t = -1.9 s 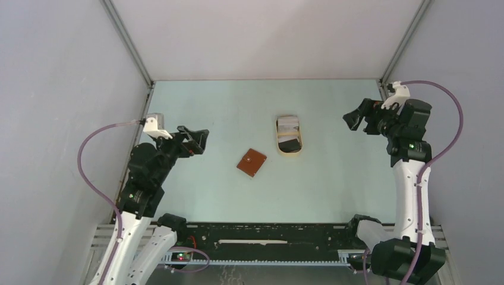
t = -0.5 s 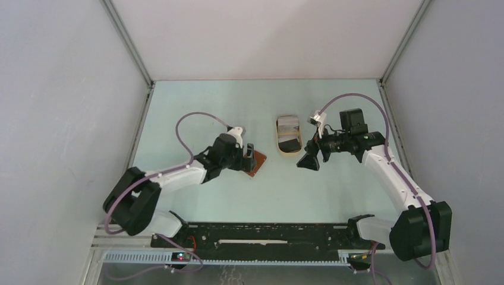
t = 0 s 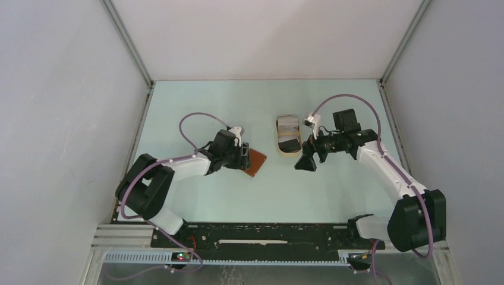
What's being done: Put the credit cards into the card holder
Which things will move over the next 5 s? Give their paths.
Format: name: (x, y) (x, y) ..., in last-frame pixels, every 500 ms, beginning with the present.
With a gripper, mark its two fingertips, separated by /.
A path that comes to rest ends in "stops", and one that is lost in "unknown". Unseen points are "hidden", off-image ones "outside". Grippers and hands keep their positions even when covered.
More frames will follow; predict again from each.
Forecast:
brown leather card holder: (252, 162) (255, 165) (262, 174) (265, 176) (268, 180) (273, 186) (274, 187) (273, 184) (273, 181) stops
robot's left gripper: (239, 164)/(251, 165) (245, 165)/(245, 165) (250, 174)/(250, 174) (256, 176)/(256, 176) (259, 180)/(259, 180) (265, 185)/(265, 185) (264, 186)/(264, 186) (261, 178)/(263, 181) (239, 162)/(253, 180) (245, 165)/(258, 181) (251, 170)/(264, 183)
robot's right gripper: (295, 167)/(302, 153) (293, 168)/(300, 156) (287, 168)/(291, 160) (288, 168)/(292, 158) (285, 175)/(288, 163) (283, 181)/(283, 164) (280, 188)/(278, 174) (279, 181)/(279, 181) (279, 179)/(279, 179) stops

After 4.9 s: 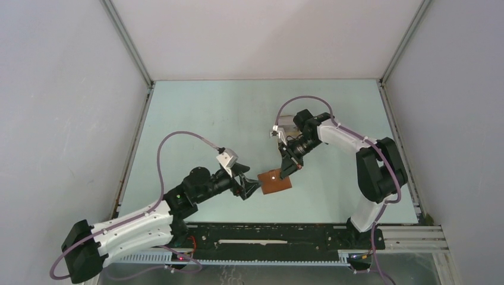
robot's left gripper: (250, 168)/(262, 181) (259, 172)/(272, 182) (262, 171)/(276, 178) (265, 172)/(274, 175) (263, 175)/(273, 179) (267, 177)/(277, 182) (266, 176)/(273, 180) (269, 174)/(276, 178) (272, 175)/(272, 175) (266, 175)/(266, 175) (267, 180)/(267, 180)

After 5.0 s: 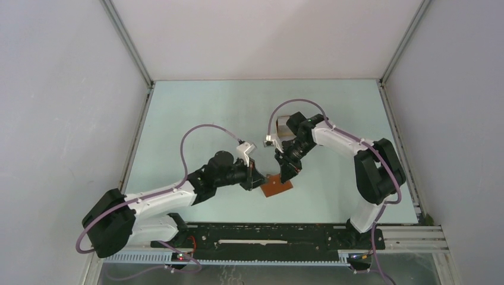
brown leather card holder: (276, 185) (273, 186) (269, 185) (270, 181) (281, 179) (291, 177) (295, 177) (294, 178) (295, 177) (294, 176) (284, 175)
robot's left gripper: (267, 180)/(267, 180) (268, 178)/(268, 178) (267, 178)/(267, 178) (268, 177)/(268, 177) (283, 171)/(283, 171) (292, 171)/(292, 171) (302, 175)/(302, 175) (295, 174)/(295, 174) (291, 175)/(291, 175) (292, 172)/(292, 172) (292, 166)/(292, 166)
robot's right gripper: (282, 182)/(282, 180) (290, 180)/(290, 167) (286, 180)/(286, 167) (285, 175)/(288, 163) (294, 164)/(299, 156) (299, 166)/(299, 166) (300, 169)/(300, 169) (300, 162)/(303, 161) (299, 178)/(304, 163) (292, 180)/(298, 165) (296, 173)/(296, 171)

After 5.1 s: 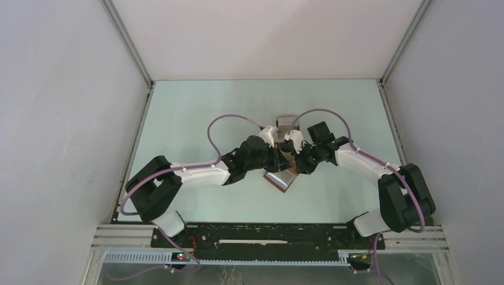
robot's left gripper: (292, 166)/(292, 166) (282, 166)/(287, 167) (289, 167)/(292, 168) (287, 172)/(291, 173) (287, 172)/(293, 173) (287, 172)/(294, 173) (289, 172)/(295, 174) (284, 172)/(291, 175) (277, 177)/(283, 179) stops
robot's right gripper: (297, 171)/(297, 171) (299, 169)/(299, 169) (302, 172)/(302, 172) (304, 173)/(307, 172) (307, 160)/(310, 157) (297, 172)/(297, 172) (305, 171)/(305, 171) (300, 171)/(301, 171) (292, 178)/(294, 174) (289, 184)/(293, 175) (289, 183)/(292, 177)

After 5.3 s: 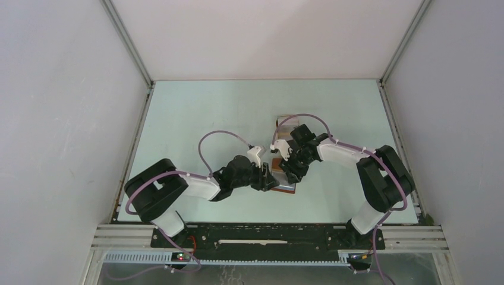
robot's left gripper: (272, 181)/(279, 183) (267, 184)/(273, 185) (267, 182)/(273, 183) (271, 180)/(276, 180) (279, 178)/(283, 177) (281, 173)/(285, 172) (282, 170)/(286, 169) (282, 170)/(286, 169) (284, 166)/(286, 165) (285, 165)/(288, 164) (282, 167)/(284, 166)
robot's right gripper: (289, 183)/(292, 177) (288, 186)/(292, 177) (289, 180)/(289, 180) (290, 184)/(290, 184) (288, 185)/(289, 184) (291, 178)/(293, 174) (292, 178)/(297, 166) (290, 182)/(296, 170) (288, 185)/(295, 172) stops

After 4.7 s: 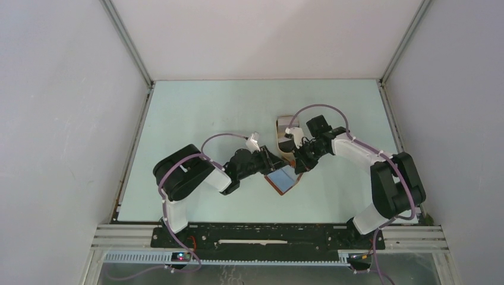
robot's left gripper: (285, 163)/(288, 162) (281, 169)/(282, 169) (282, 174)/(283, 174) stops
robot's right gripper: (296, 173)/(296, 173) (294, 177)/(294, 177) (294, 177)/(294, 177) (295, 173)/(299, 168) (296, 140)/(300, 120) (291, 129)/(292, 112) (286, 129)/(288, 112) (288, 128)/(289, 112) (288, 127)/(289, 115) stops

